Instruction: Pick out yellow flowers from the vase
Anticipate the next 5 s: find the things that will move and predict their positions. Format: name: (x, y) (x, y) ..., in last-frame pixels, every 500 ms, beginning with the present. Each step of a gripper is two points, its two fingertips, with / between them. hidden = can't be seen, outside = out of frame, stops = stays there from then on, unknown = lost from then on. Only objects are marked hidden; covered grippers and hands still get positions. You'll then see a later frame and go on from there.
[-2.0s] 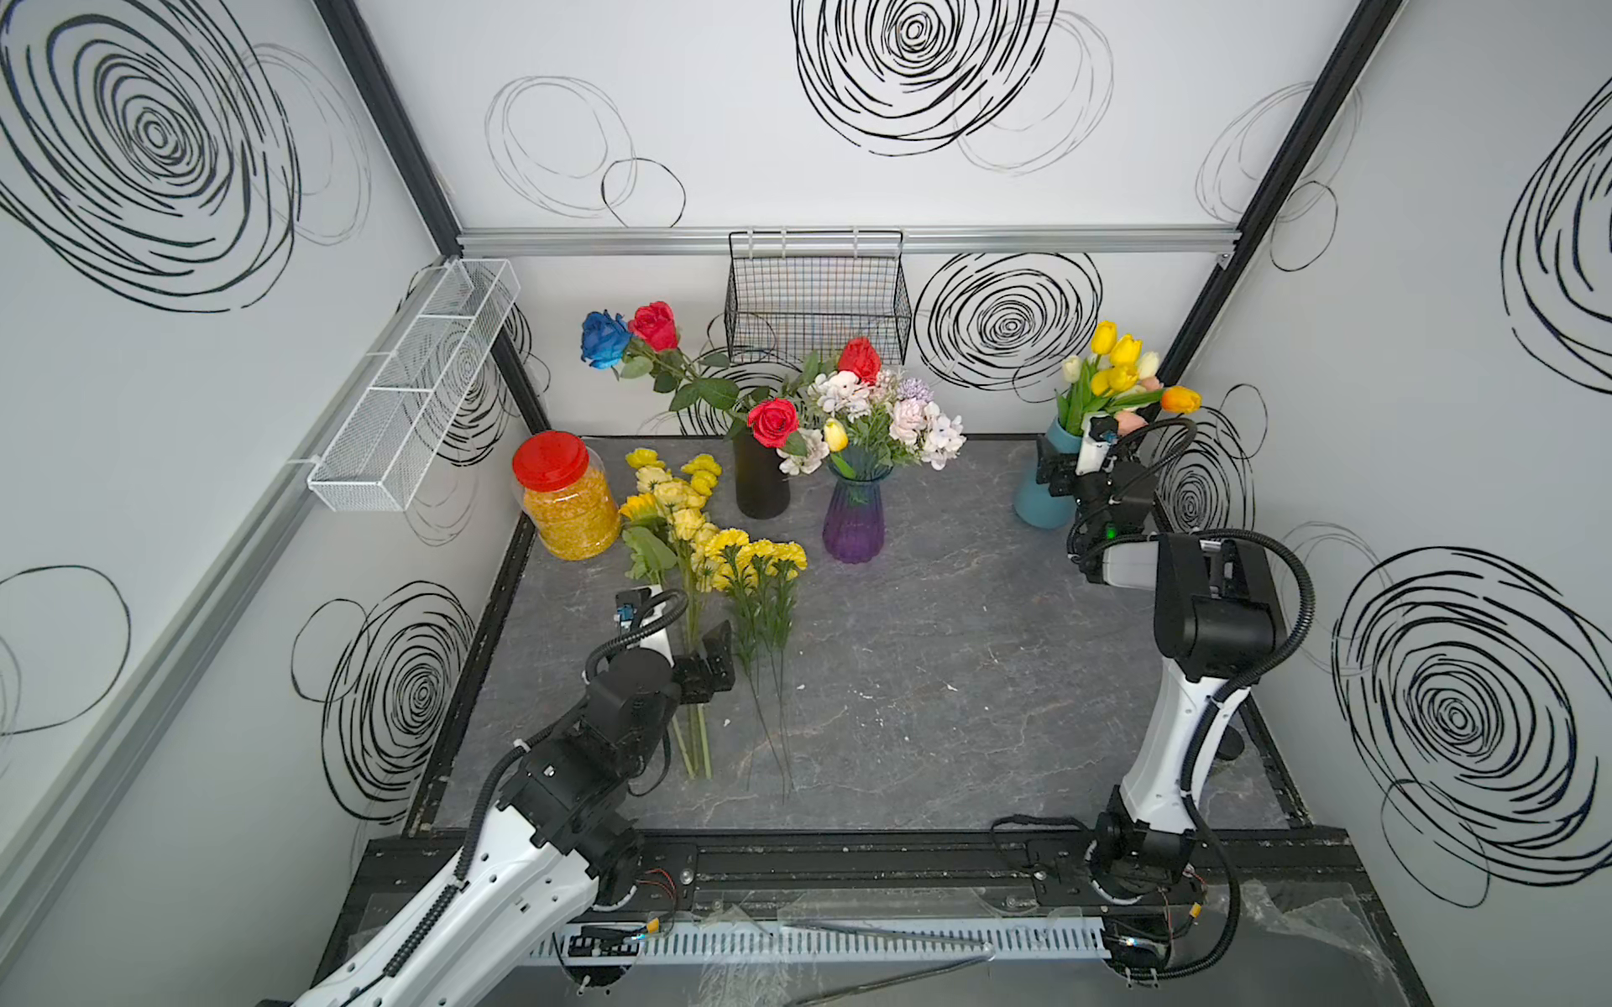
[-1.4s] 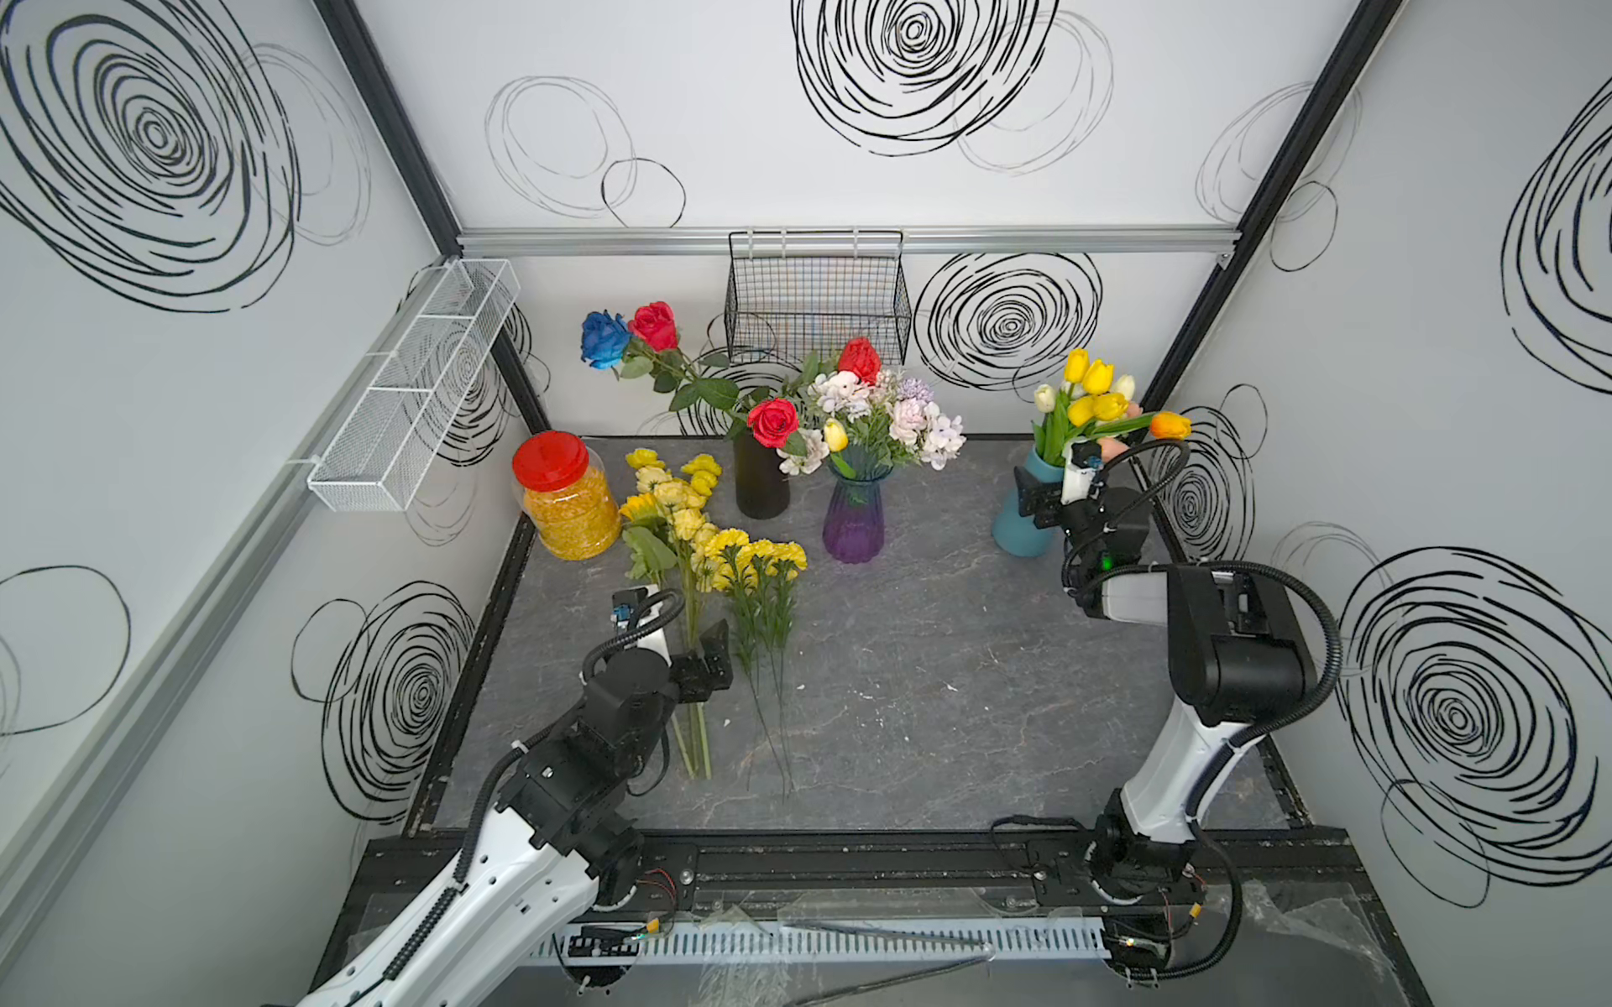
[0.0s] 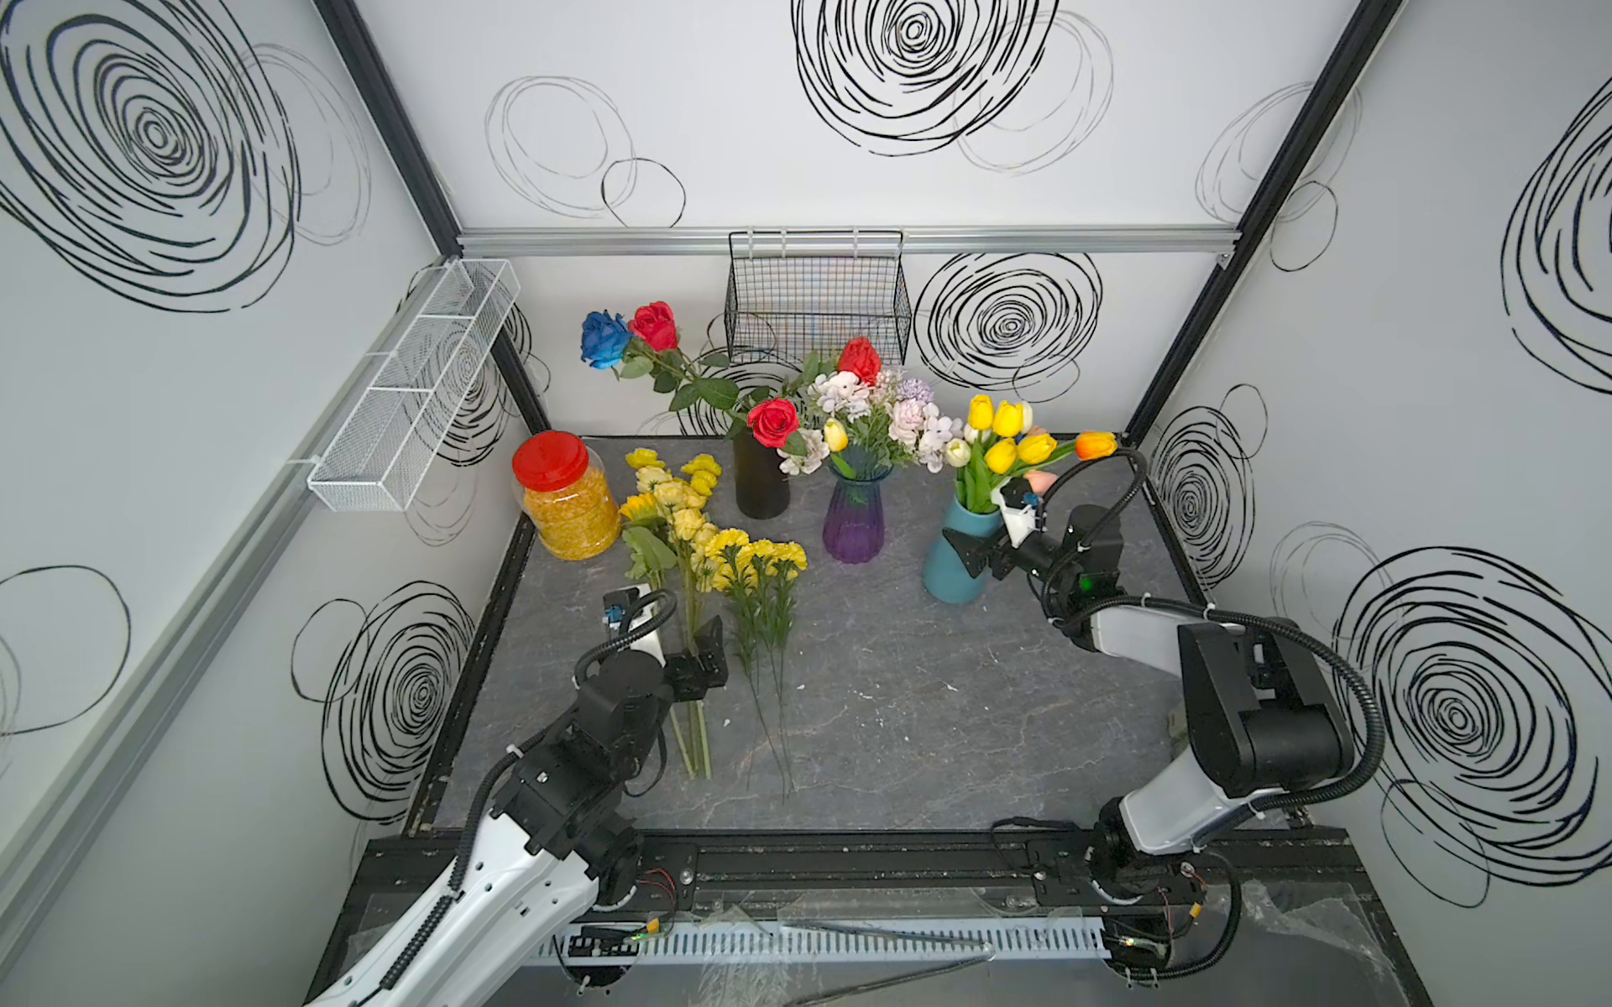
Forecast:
yellow tulip: (982, 486) (987, 489) (990, 491) (990, 491) (990, 491) (992, 493) (996, 497) (1001, 495) (1013, 483) (1032, 480) (997, 529)
left gripper: (700, 629)/(720, 617) (700, 629)/(720, 617) (701, 629)/(722, 617) (706, 631)/(727, 618) (708, 632)/(730, 619) (708, 632)/(730, 619) (708, 632)/(730, 619) (708, 632)/(730, 619) (711, 633)/(733, 621) (735, 645)/(758, 632) (808, 653)/(833, 642)
right gripper: (942, 529)/(992, 519) (958, 548)/(1005, 536) (975, 560)/(1016, 544) (993, 548)/(1025, 532) (1004, 515)/(1031, 502) (1010, 492)/(1030, 483) (1014, 482)/(1026, 478) (1021, 470)/(1030, 468) (1039, 448)/(1046, 445) (1067, 448)/(1077, 444) (1033, 498)/(1042, 492)

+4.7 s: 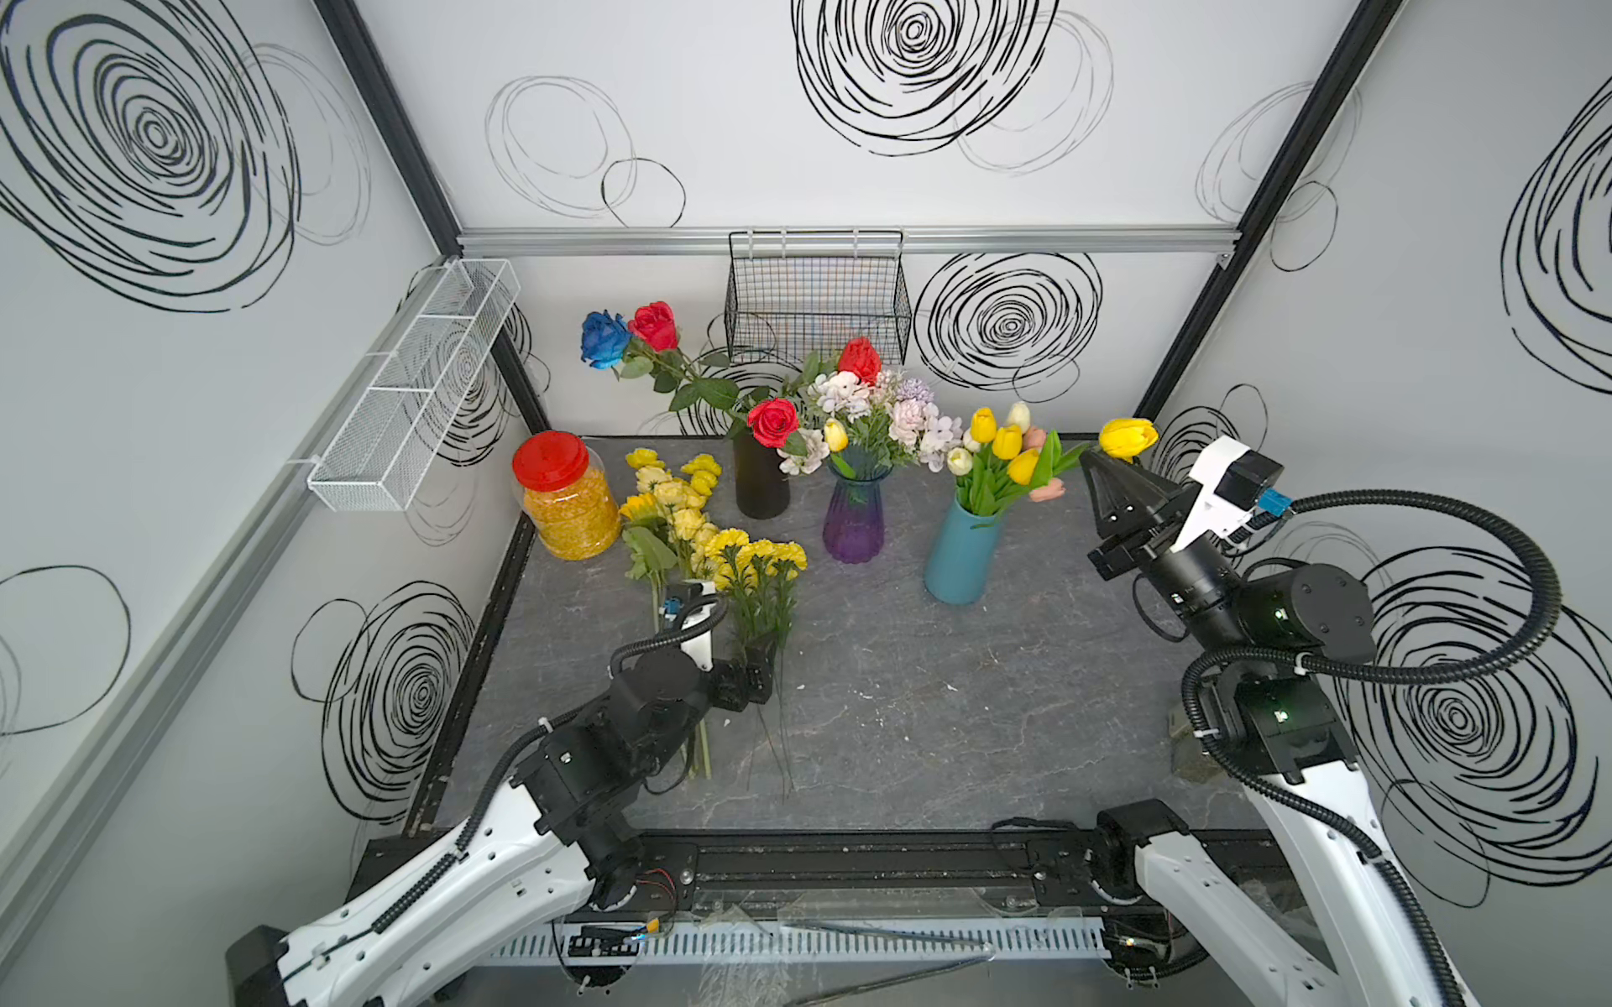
yellow tulip: (1040, 483) (968, 559) (932, 596) (925, 602) (922, 604) (901, 609) (883, 627) (868, 654) (854, 675) stops
left gripper: (751, 652)/(773, 639) (846, 654)/(872, 643) (893, 650)/(920, 648) (897, 637)/(923, 649) (906, 636)/(918, 645) (884, 651)/(894, 657) (868, 665)/(878, 670) (859, 677)/(867, 682) (847, 683)/(859, 692) (821, 667)/(845, 680) (793, 655)/(816, 655)
right gripper: (1081, 456)/(1091, 451) (1001, 526)/(1010, 519) (958, 564)/(966, 559) (948, 571)/(956, 564) (944, 574)/(952, 566) (967, 595)/(1001, 563) (990, 593)/(1040, 560) (1013, 574)/(1068, 558) (1034, 551)/(1091, 550) (1030, 520)/(1070, 520) (998, 496)/(1025, 491)

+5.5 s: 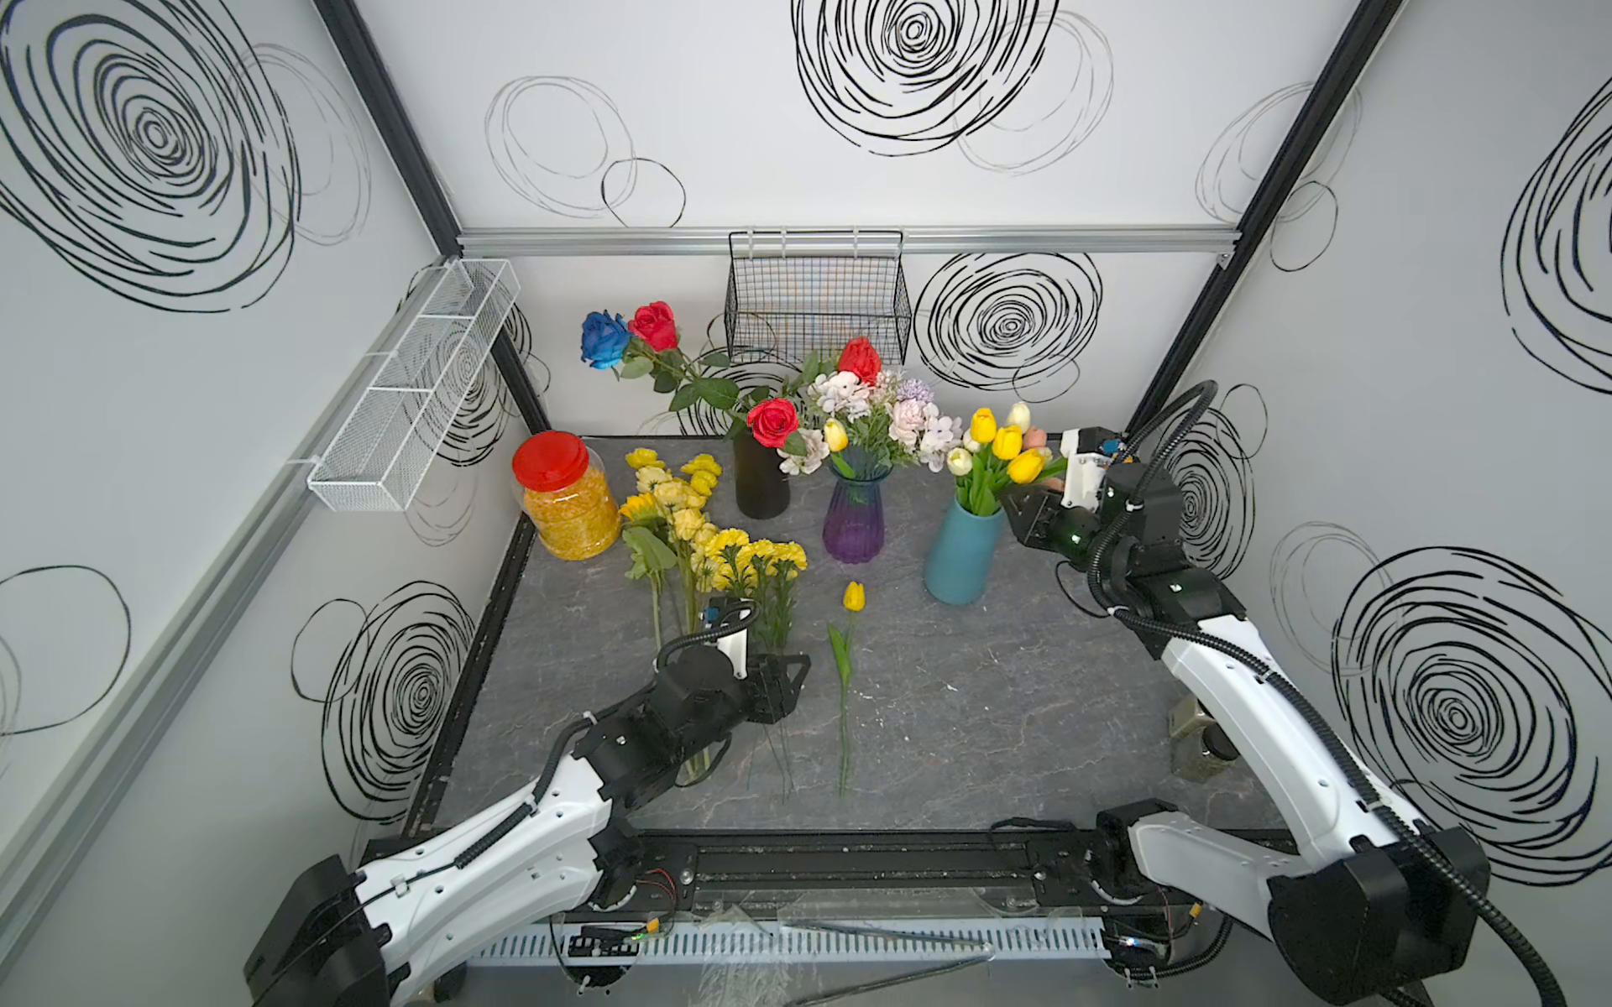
yellow tulip: (990, 509) (990, 504) (987, 500) (986, 498) (996, 494) (1016, 484) (1035, 475) (1053, 489) (968, 567) (940, 587) (937, 591)
orange-yellow tulip: (1017, 481) (1015, 481) (1012, 481) (1011, 484) (1012, 491) (1010, 501) stops
left gripper: (788, 657)/(811, 657) (784, 659)/(809, 657) (783, 660)/(808, 658) (781, 662)/(805, 660) (783, 659)/(806, 659) (792, 656)/(816, 653) (802, 652)/(827, 648) (810, 661)/(835, 651) (855, 680)/(882, 674) (880, 670)/(908, 679) (892, 661)/(906, 668)
right gripper: (998, 491)/(1023, 483) (1002, 483)/(1025, 475) (994, 476)/(1015, 469) (993, 474)/(1006, 469) (1011, 463)/(1018, 461) (1040, 451)/(1047, 448) (1069, 440)/(1077, 435) (1101, 451)/(1109, 446) (1001, 523)/(1009, 518) (966, 544)/(974, 537) (962, 548)/(970, 541)

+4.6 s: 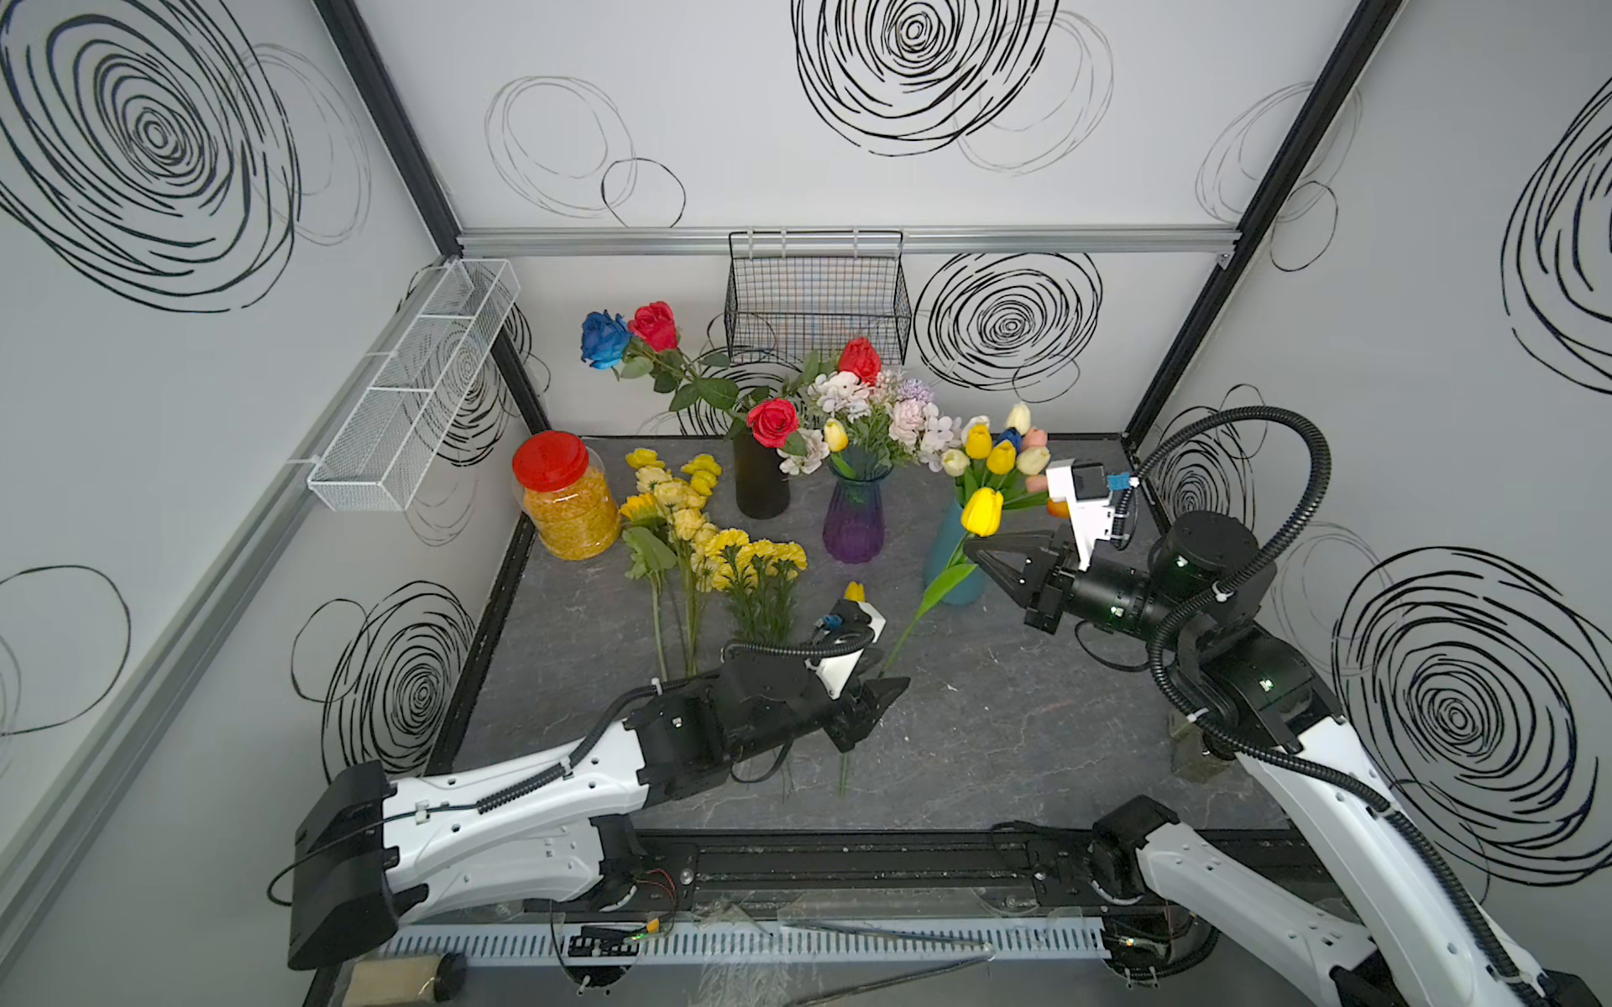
yellow tulip: (937, 589) (937, 592) (924, 584) (904, 582) (878, 598) (872, 631) (875, 668) stops
left gripper: (884, 667)/(912, 680) (894, 660)/(904, 665) (894, 655)/(902, 660) (877, 655)/(888, 660) (857, 671)/(867, 676) (854, 699)/(861, 704) (865, 707)/(873, 712) (870, 705)/(878, 708) (861, 703)/(883, 713) (821, 668)/(846, 669) (779, 662)/(804, 657)
right gripper: (962, 546)/(970, 539) (962, 549)/(970, 541) (970, 559)/(985, 541) (1000, 565)/(1043, 536) (1049, 569)/(1114, 542) (1064, 560)/(1138, 548) (1060, 567)/(1133, 557) (1058, 569)/(1131, 561) (1054, 549)/(1117, 547) (1055, 518)/(1093, 518) (1011, 517)/(1044, 515)

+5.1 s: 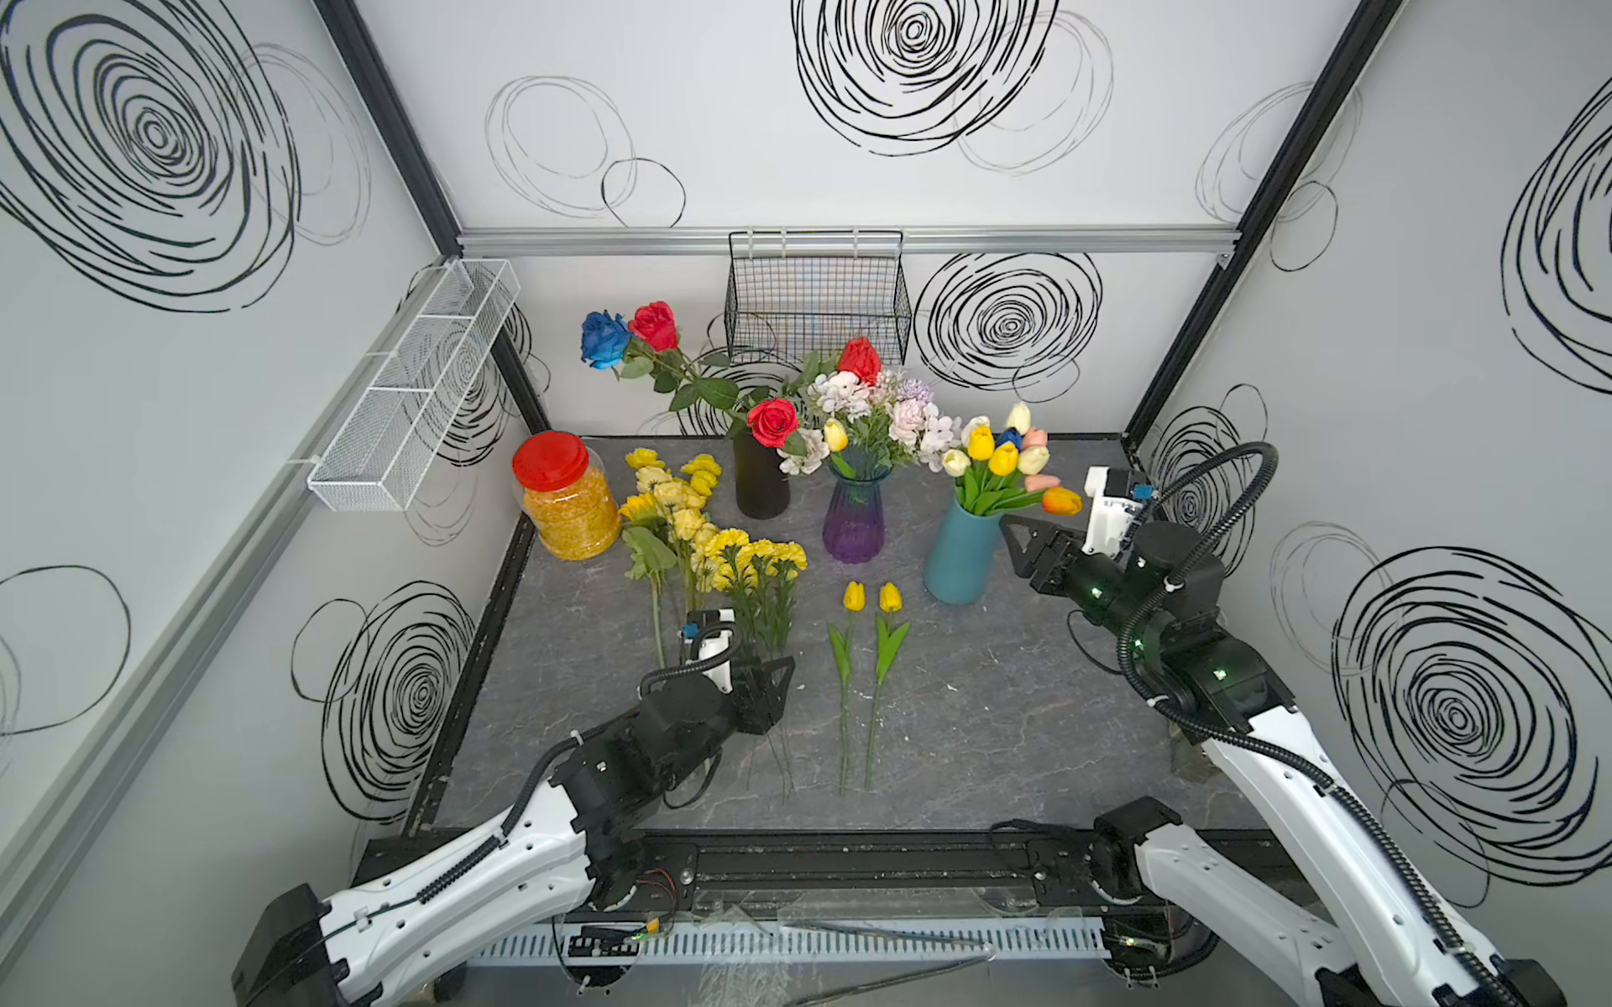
right gripper: (1000, 519)/(1033, 516) (1012, 506)/(1040, 501) (1033, 488)/(1053, 486) (1026, 493)/(1045, 489) (1019, 498)/(1038, 493) (1012, 503)/(1030, 496) (1015, 516)/(1033, 514) (1014, 501)/(1030, 499) (1013, 486)/(1028, 484) (1014, 483)/(1029, 481) (1025, 482)/(1041, 480)

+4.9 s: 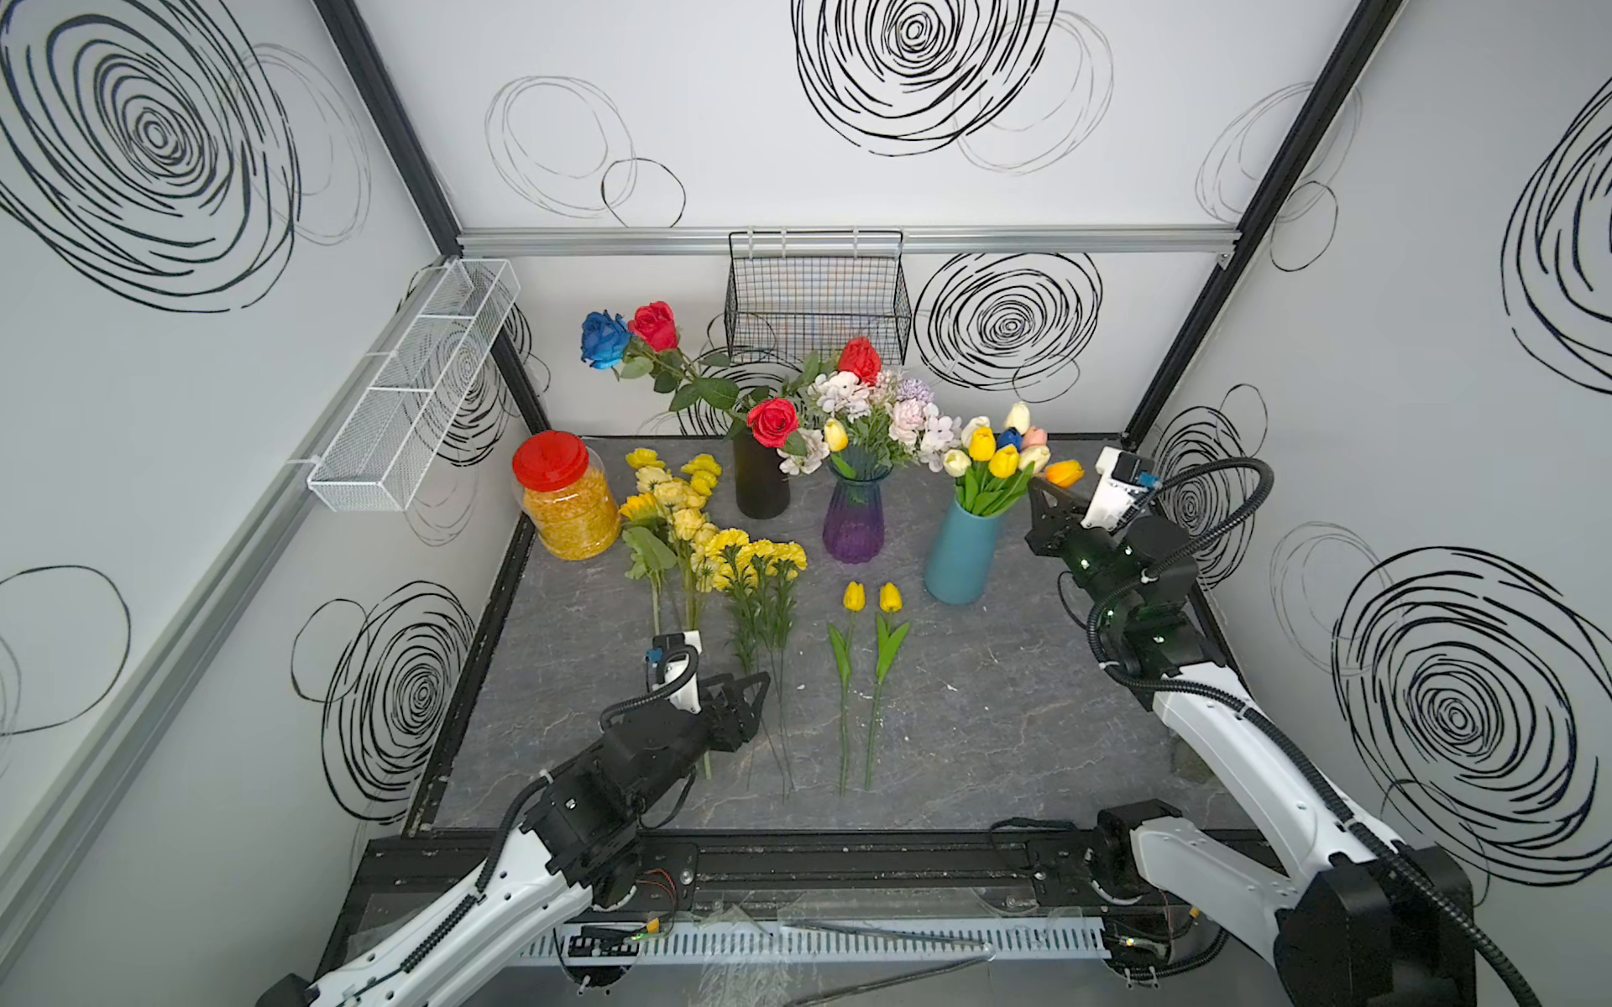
orange-yellow tulip: (1007, 503) (1007, 503) (1006, 503) (1004, 502) (1003, 501) (1003, 497) (1010, 492) (1022, 479) (1030, 462) (1042, 451) (1048, 430)
left gripper: (746, 677)/(771, 672) (741, 685)/(766, 680) (740, 685)/(765, 680) (739, 685)/(764, 680) (738, 685)/(763, 680) (738, 685)/(763, 680) (742, 681)/(767, 676) (763, 669)/(788, 663) (830, 631)/(858, 624) (923, 572)/(951, 566) (993, 533)/(1020, 535)
right gripper: (1028, 483)/(1043, 481) (1015, 478)/(1035, 476) (1014, 478)/(1034, 476) (1013, 478)/(1032, 476) (1012, 478)/(1030, 476) (1018, 475)/(1027, 473) (1032, 467)/(1039, 463) (1051, 453)/(1058, 449) (1055, 431)/(1063, 428) (1066, 420)/(1074, 415) (1070, 398)/(1077, 393)

